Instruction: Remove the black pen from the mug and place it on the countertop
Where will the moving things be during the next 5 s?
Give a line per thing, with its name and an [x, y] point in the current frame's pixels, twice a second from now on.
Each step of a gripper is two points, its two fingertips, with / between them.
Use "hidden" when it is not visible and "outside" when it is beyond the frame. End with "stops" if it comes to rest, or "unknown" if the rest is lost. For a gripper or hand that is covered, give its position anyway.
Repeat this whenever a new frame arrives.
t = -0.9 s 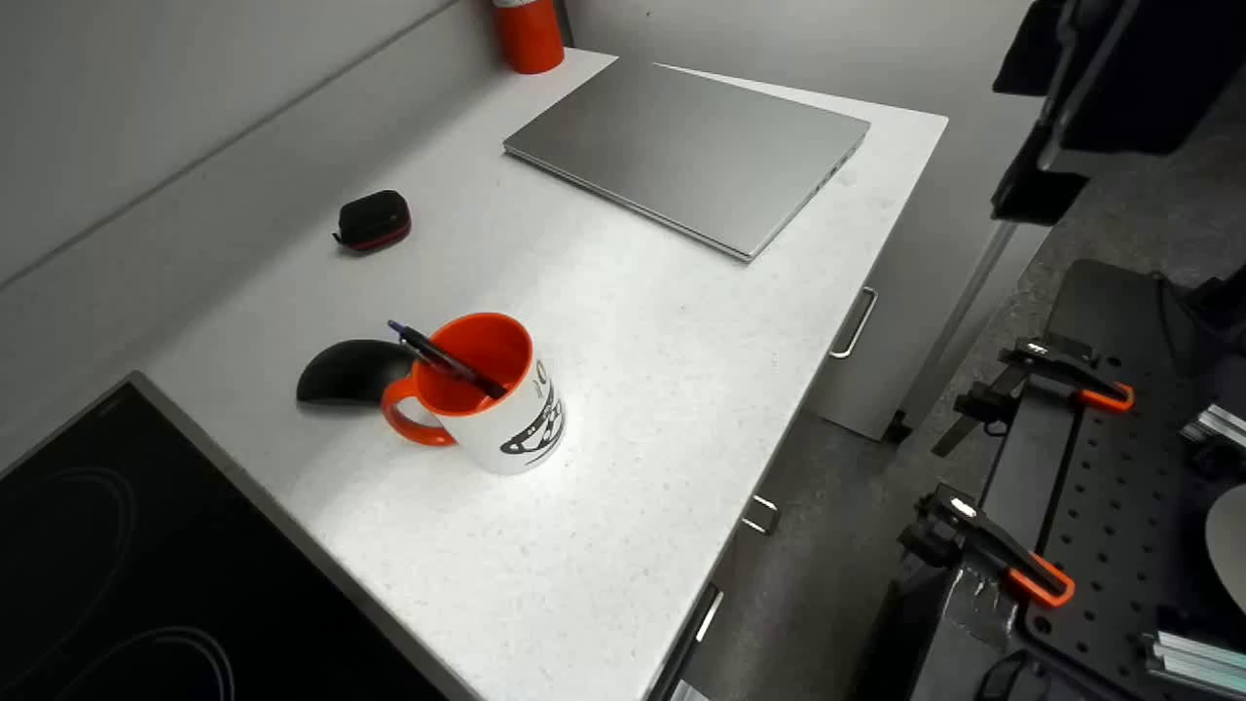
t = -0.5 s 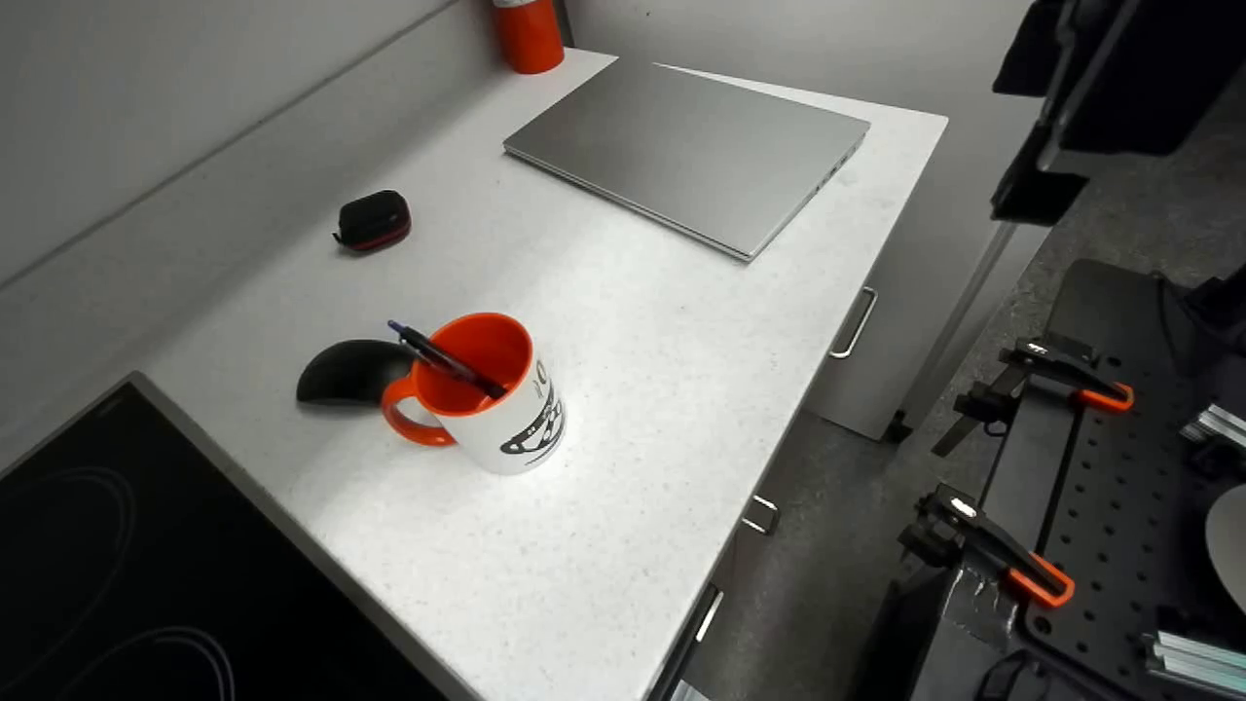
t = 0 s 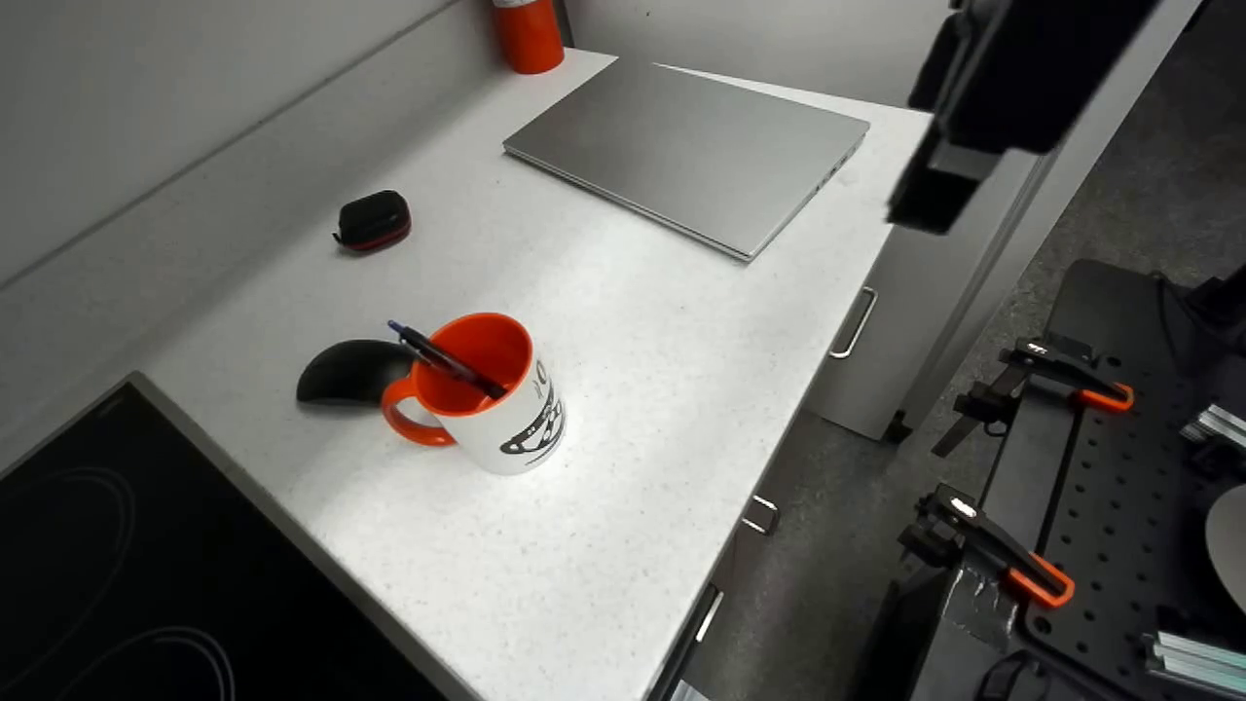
black two-finger gripper: [917, 226]/[933, 109] [662, 299]/[733, 157] [655, 288]/[732, 150] [586, 292]/[661, 180] [341, 333]/[478, 207] [256, 377]/[412, 245] [327, 361]/[448, 244] [353, 365]/[456, 256] [355, 386]/[452, 279] [363, 397]/[455, 295] [380, 358]/[421, 313]

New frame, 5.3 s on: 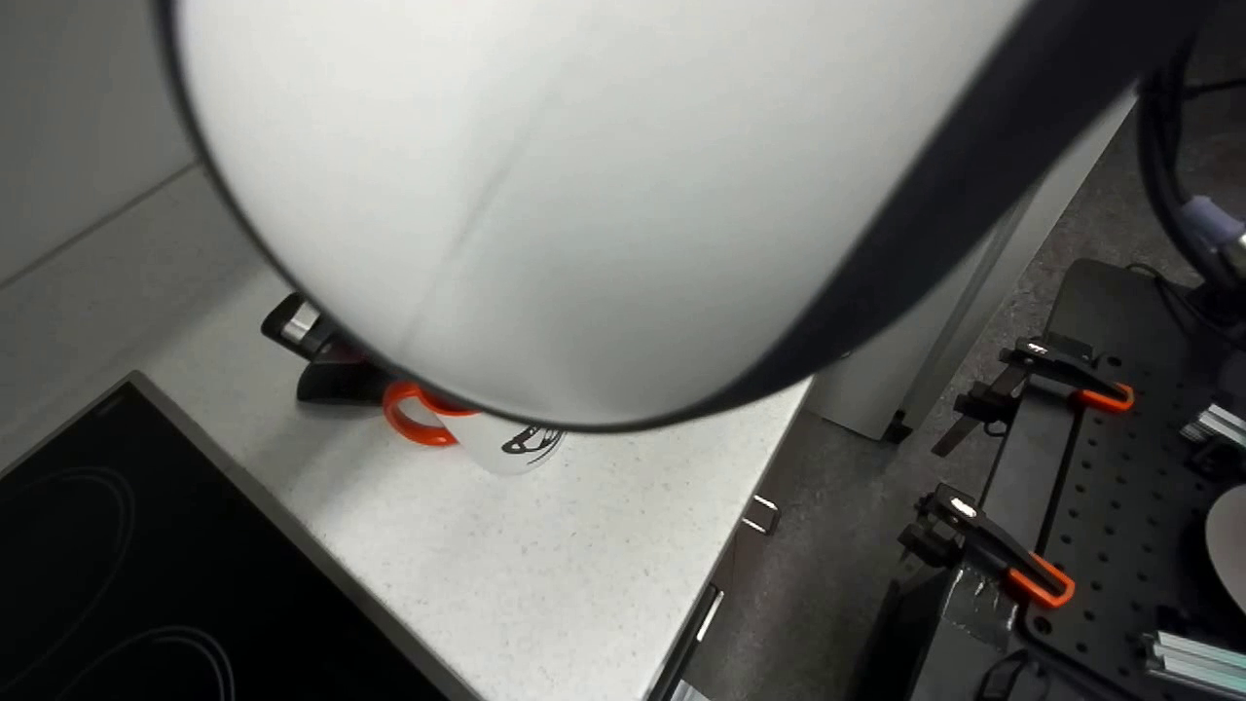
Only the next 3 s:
black pen: hidden hidden [405, 220] [584, 206] [646, 286] [654, 289] [658, 290]
black two-finger gripper: [389, 337]/[403, 323] [350, 248]/[359, 237] [302, 150]/[313, 138] [500, 162]/[511, 152] [576, 249]/[586, 240] [563, 250]/[595, 218] [555, 251]/[600, 204]

